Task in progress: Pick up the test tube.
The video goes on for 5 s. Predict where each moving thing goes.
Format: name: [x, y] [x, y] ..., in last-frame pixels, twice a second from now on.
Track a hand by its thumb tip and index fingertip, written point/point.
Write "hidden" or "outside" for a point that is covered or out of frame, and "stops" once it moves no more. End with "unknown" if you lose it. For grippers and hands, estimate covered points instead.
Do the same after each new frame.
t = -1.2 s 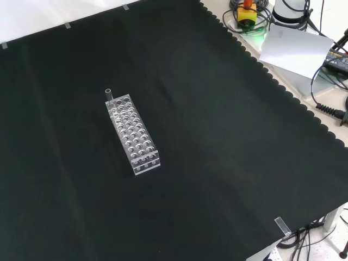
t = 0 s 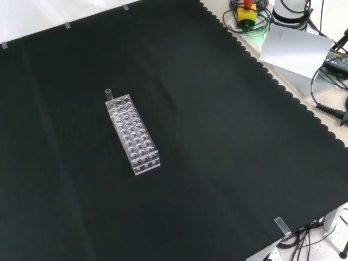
clear test tube: [112, 103] [112, 103] [112, 103] [112, 103] [112, 103] [112, 103] [112, 103] [112, 103] [112, 104] [112, 102] [110, 96]
white five-fingered robot hand: outside outside [147, 21]/[104, 15] [140, 41]/[100, 38] [131, 65]/[94, 65] [128, 85]/[91, 86] [130, 94]/[94, 95] [127, 97]/[98, 96] [122, 100]/[100, 98] [119, 98]/[103, 97] [117, 93]/[102, 90]

